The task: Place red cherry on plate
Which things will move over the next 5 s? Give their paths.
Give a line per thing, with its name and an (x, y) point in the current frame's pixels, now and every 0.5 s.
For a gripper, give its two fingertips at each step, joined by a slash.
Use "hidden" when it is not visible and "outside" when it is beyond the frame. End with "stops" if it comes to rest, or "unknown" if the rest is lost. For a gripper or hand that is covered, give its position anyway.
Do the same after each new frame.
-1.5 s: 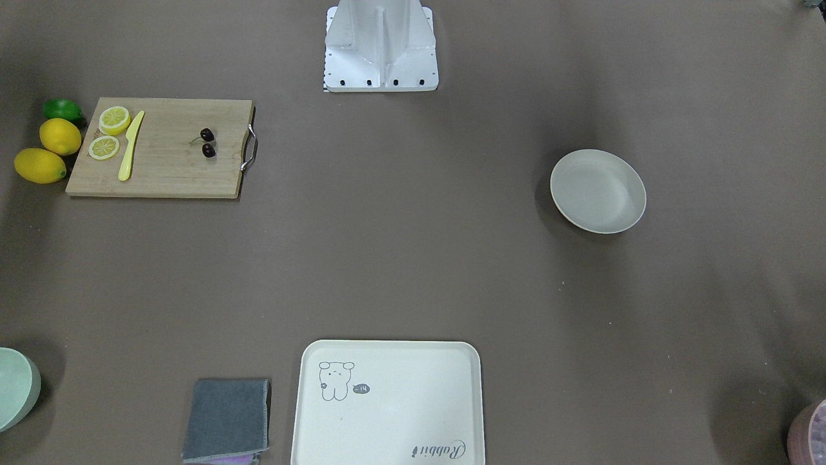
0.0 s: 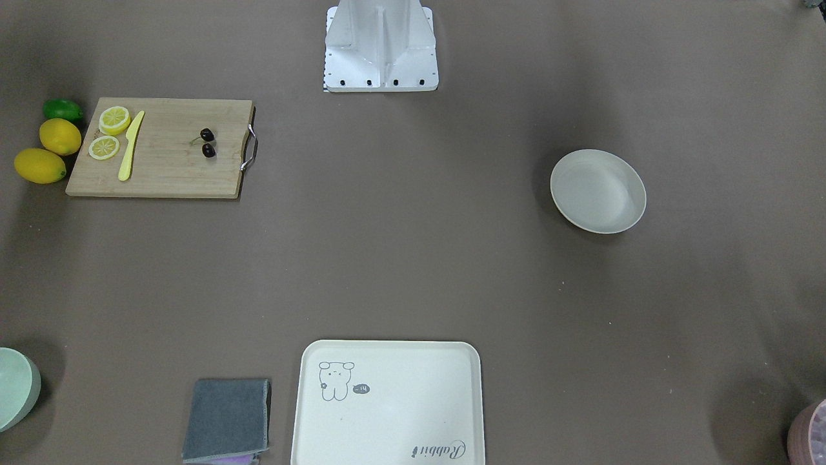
robot's left gripper: outside outside outside/(780, 154) (771, 176)/(729, 161) (756, 173)/(720, 156) (731, 192)/(698, 178) (695, 199)/(664, 187) (680, 200)/(649, 188) (654, 199)/(624, 189) (632, 196)/(614, 190) (621, 183)/(619, 183)

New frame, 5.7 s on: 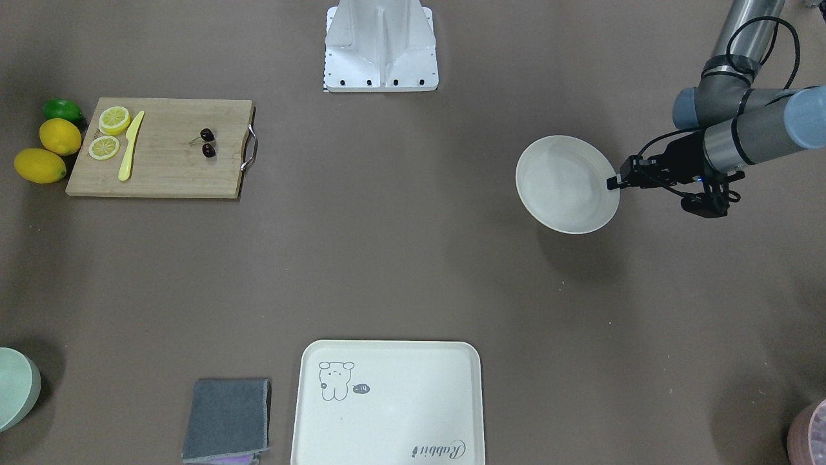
round cream plate: (568, 185) (491, 182) (430, 181) (407, 183) (397, 186) (390, 189) stops
robot's left gripper: (609, 186)/(608, 186) (553, 185)/(551, 185) (473, 178)/(471, 178) (441, 178)/(439, 177) (434, 183)/(432, 183) (443, 189)/(425, 187) (498, 194)/(458, 187) (673, 174)/(635, 163) (774, 148)/(740, 136) (796, 150)/(763, 139) (797, 152)/(764, 141)

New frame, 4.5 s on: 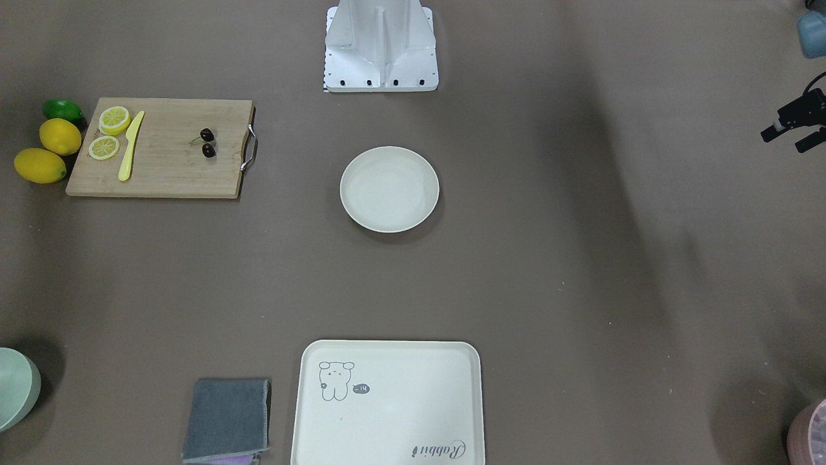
robot's left gripper: (795, 150)/(762, 139) (797, 152)/(764, 141) (800, 153)/(768, 141) (806, 155)/(774, 145) (814, 153)/(781, 145) outside/(797, 156) outside/(800, 159) outside/(803, 160) outside/(804, 166) outside/(805, 174) outside/(807, 178)
robot's right gripper: outside outside (23, 106)/outside (138, 109)/(76, 129) (161, 74)/(101, 95) (172, 75)/(112, 84) (209, 96)/(157, 104) (215, 125)/(169, 134) (222, 137)/(183, 144) (216, 141)/(197, 145) (213, 140)/(207, 141)

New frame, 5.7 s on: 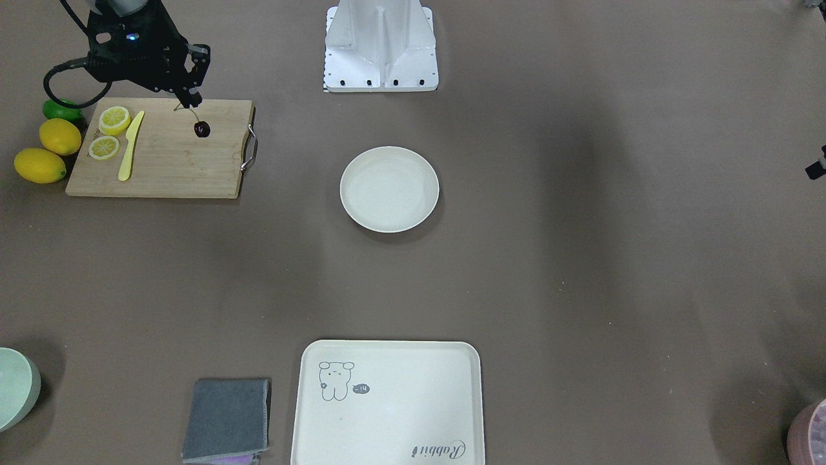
pair of dark red cherries: (197, 115) (242, 131) (288, 142) (334, 150) (378, 159) (388, 176) (391, 178) (390, 175) stops
robot's left gripper: outside/(808, 176) outside/(807, 179) outside/(809, 185) outside/(810, 195) outside/(811, 197) outside/(811, 198) outside/(811, 204) outside/(812, 210) outside/(813, 214) outside/(824, 215) outside
robot's right gripper: (195, 106)/(190, 106) (225, 108)/(220, 108) (299, 136)/(294, 136) (344, 130)/(339, 130) (382, 151)/(378, 152) (396, 171)/(392, 171) (400, 175)/(388, 175) (410, 155)/(363, 155) (336, 146)/(280, 145) (178, 189)/(112, 190) (11, 203)/outside

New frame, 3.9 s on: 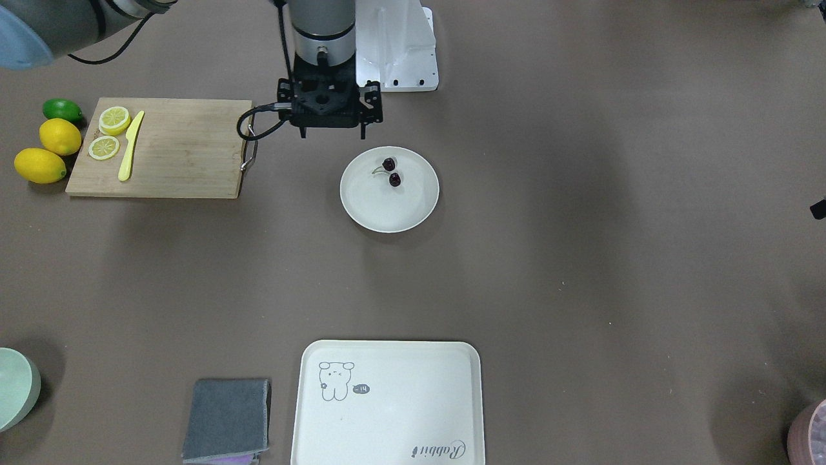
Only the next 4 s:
robot's left gripper: outside/(813, 215) outside/(820, 215) outside outside outside outside outside outside outside
robot's right gripper: (358, 139)/(303, 138) (207, 185)/(143, 186) (40, 200)/outside outside outside outside outside stops

